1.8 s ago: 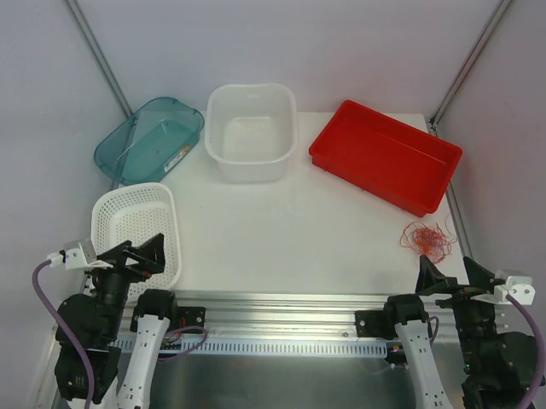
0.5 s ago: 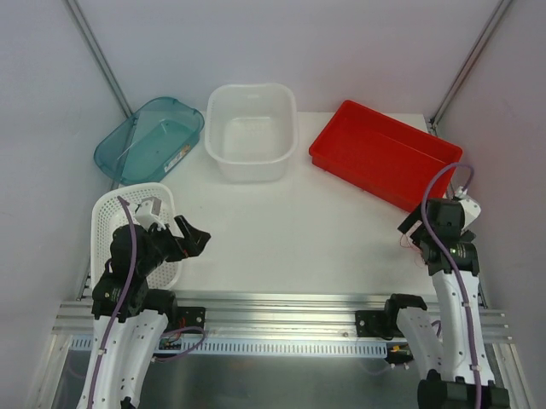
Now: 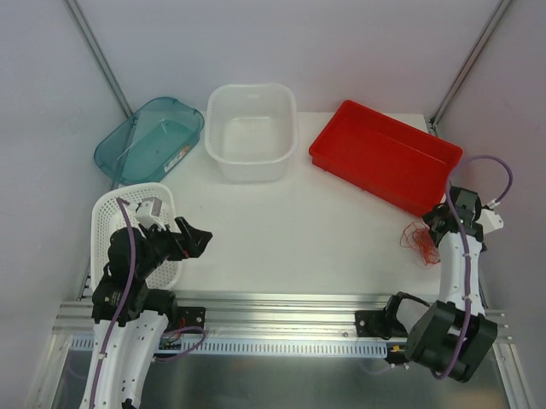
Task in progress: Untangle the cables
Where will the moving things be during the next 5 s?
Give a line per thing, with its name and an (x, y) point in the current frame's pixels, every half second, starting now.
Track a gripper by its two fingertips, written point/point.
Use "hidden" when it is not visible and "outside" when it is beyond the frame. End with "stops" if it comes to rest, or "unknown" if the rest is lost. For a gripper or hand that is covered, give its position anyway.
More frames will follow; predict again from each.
tangle of red and pink cables: (429, 241) (424, 242) (377, 226) (317, 233) (291, 249) (293, 252) (293, 252) (293, 252) (295, 253) (295, 252) (313, 244)
thin orange cable: (428, 242) (422, 242) (375, 228) (315, 236) (289, 251) (292, 255) (292, 255) (292, 255) (293, 255) (293, 255) (291, 245)
thin orange cable: (429, 241) (424, 242) (377, 226) (317, 233) (291, 249) (293, 252) (293, 252) (293, 252) (295, 253) (295, 252) (312, 244)
robot's left gripper: (185, 234)/(210, 232) (186, 233)/(211, 231) (186, 233)/(211, 231) (190, 235)/(214, 233) (205, 239)/(226, 236) (229, 248)/(252, 244) (255, 250)/(280, 247) (267, 254)/(290, 253) (274, 261)/(289, 264) (280, 266)/(281, 266) (260, 242)/(261, 243)
robot's right gripper: (433, 226)/(448, 254) (419, 243)/(427, 260) (398, 237)/(399, 238) (319, 232)/(321, 231) (293, 257)/(313, 247) (308, 242)/(331, 234) (312, 235)/(324, 234) (305, 238)/(316, 236) (301, 240)/(313, 238) (300, 243)/(308, 241) (333, 238)/(333, 238)

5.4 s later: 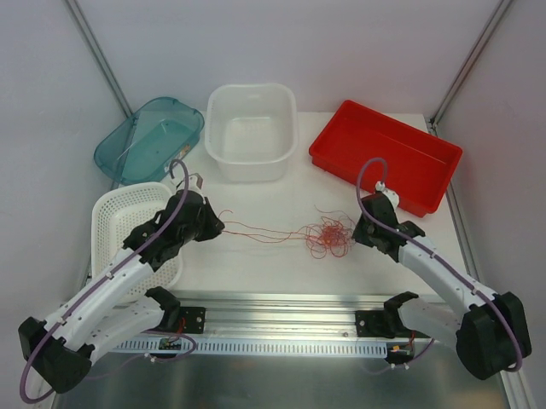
tangle of red and pink cables: (331, 235) (327, 243) (323, 250) (323, 251) (323, 251) (324, 250) (328, 248) (337, 243) (345, 239) (349, 239) (350, 239)
thin orange cable: (288, 234) (285, 242) (283, 248) (285, 248) (285, 248) (284, 243) (277, 225) (265, 201) (243, 179) (167, 169) (162, 175)
thin orange cable: (329, 236) (325, 244) (321, 250) (321, 250) (321, 250) (321, 250) (325, 248) (335, 244) (343, 240) stops
robot's left gripper: (222, 225)/(223, 224) (224, 234)/(224, 234) (220, 241)/(235, 238) (219, 249)/(240, 243) (242, 251)/(257, 247) (251, 243)/(252, 243) (224, 198)/(224, 198) (191, 173)/(192, 173) (162, 116)/(163, 116) (101, 94)/(102, 94) (174, 122)/(175, 122)
robot's right gripper: (357, 234)/(357, 234) (348, 232)/(366, 234) (300, 240)/(318, 230) (261, 243)/(276, 233) (264, 235)/(280, 229) (280, 242)/(293, 238) (307, 235)/(311, 235) (327, 238)/(330, 238) (327, 236)/(332, 237) (343, 249)/(351, 251) (331, 234)/(356, 235)

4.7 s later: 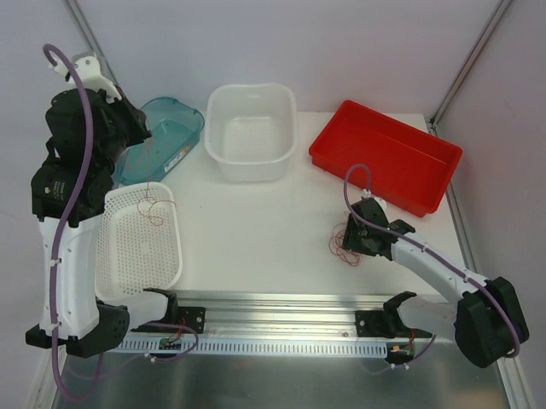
thin orange cable: (148, 181) (174, 169) (147, 197) (155, 219) (160, 228) (160, 230) (160, 230) (159, 232) (157, 223) (151, 222) (148, 231)
robot's left gripper: (142, 112)/(143, 112) (169, 107)/(170, 107) (95, 114)/(96, 113) (114, 179)/(115, 178) (127, 226)/(153, 208) (149, 231)/(165, 209) (162, 228)/(167, 209) (166, 222)/(167, 214) (163, 211)/(163, 210) (150, 197)/(150, 196) (135, 227)/(139, 223)
robot's right gripper: (344, 245)/(358, 248) (323, 233)/(350, 230) (319, 238)/(345, 232) (314, 239)/(340, 232) (316, 241)/(342, 235) (317, 245)/(343, 238) (318, 249)/(343, 242) (319, 251)/(344, 243) (320, 251)/(345, 243) (322, 253)/(347, 245) (327, 250)/(353, 243)

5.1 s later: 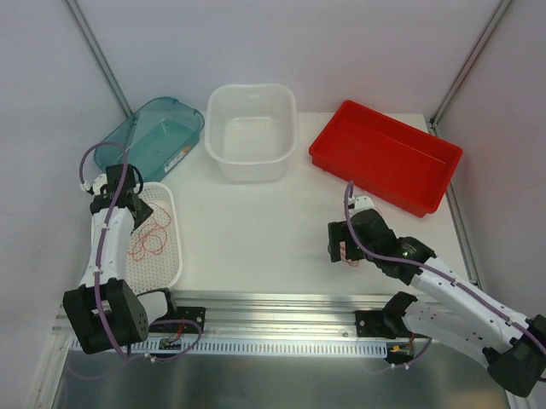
tangle of red and pink cables: (350, 239) (349, 240) (337, 241) (308, 239) (308, 239) (308, 239) (307, 240) (303, 241) (293, 235) (281, 223) (259, 229)
thin orange cable: (347, 242) (346, 242) (334, 241) (305, 237) (305, 237) (305, 237) (305, 238) (303, 239) (302, 227) (303, 208) (320, 198)
robot's left gripper: (130, 230)/(142, 219) (146, 214)/(175, 199) (184, 220)/(211, 217) (204, 226)/(229, 224) (242, 231)/(267, 234) (282, 228)/(309, 236) (288, 238)/(309, 243) (288, 246)/(297, 248) (282, 247)/(283, 248) (270, 231)/(271, 231) (246, 236)/(247, 236)
robot's right gripper: (329, 248)/(357, 242) (354, 237)/(381, 243) (329, 250)/(335, 250) (286, 248)/(305, 243) (327, 226)/(347, 228) (333, 228)/(349, 232) (326, 226)/(341, 228) (316, 225)/(328, 225) (325, 228)/(325, 228) (357, 180)/(357, 180) (389, 156)/(389, 156)

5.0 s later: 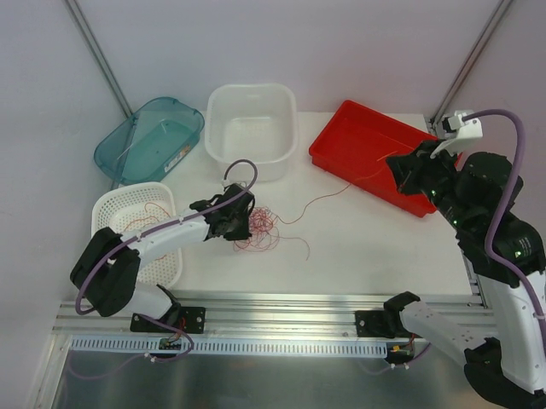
tangle of red and pink cables: (258, 229) (247, 233) (247, 233) (247, 233) (250, 235) (251, 238) (251, 240) (251, 240) (249, 238) (244, 229) (239, 221)
thin orange cable: (320, 198) (353, 188) (324, 211) (299, 232) (299, 232) (299, 235) (300, 236) (300, 237) (296, 237) (328, 238) (359, 238)
robot's left gripper: (246, 236)/(247, 236) (234, 244)/(236, 243) (232, 241)/(235, 240) (235, 240)/(238, 240) (239, 243)/(241, 243) (241, 247)/(243, 247) (235, 246)/(247, 244) (241, 238)/(257, 238) (245, 237)/(255, 239) (238, 229)/(247, 228) (227, 226)/(237, 224)
robot's right gripper: (389, 157)/(389, 157) (443, 141)/(443, 141) (380, 195)/(387, 195) (328, 235)/(350, 231) (282, 236)/(303, 238) (284, 233)/(295, 237) (292, 239)/(292, 239) (290, 239)/(290, 239) (285, 240)/(285, 240) (306, 232)/(306, 232) (382, 198)/(382, 198)

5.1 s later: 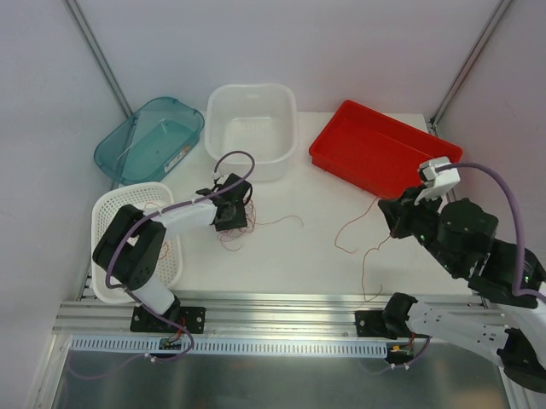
thin orange cable: (367, 239) (345, 237) (318, 236) (307, 238) (308, 239) (305, 241) (302, 240) (293, 228) (268, 182) (200, 147) (182, 175)
robot's left gripper: (229, 227)/(241, 225) (231, 223)/(256, 222) (250, 213)/(275, 222) (293, 226)/(312, 244) (310, 227)/(324, 247) (318, 238)/(320, 241) (318, 232)/(318, 233) (303, 216)/(303, 217) (261, 155)/(262, 155) (166, 95)/(166, 95) (137, 120)/(138, 120)
robot's right gripper: (380, 200)/(380, 200) (352, 208)/(352, 208) (327, 208)/(327, 208) (307, 211)/(307, 211) (306, 212)/(306, 212) (306, 211)/(306, 211) (315, 208)/(316, 208) (326, 217)/(355, 208) (356, 215)/(388, 205) (356, 217)/(387, 207) (344, 222)/(375, 210)

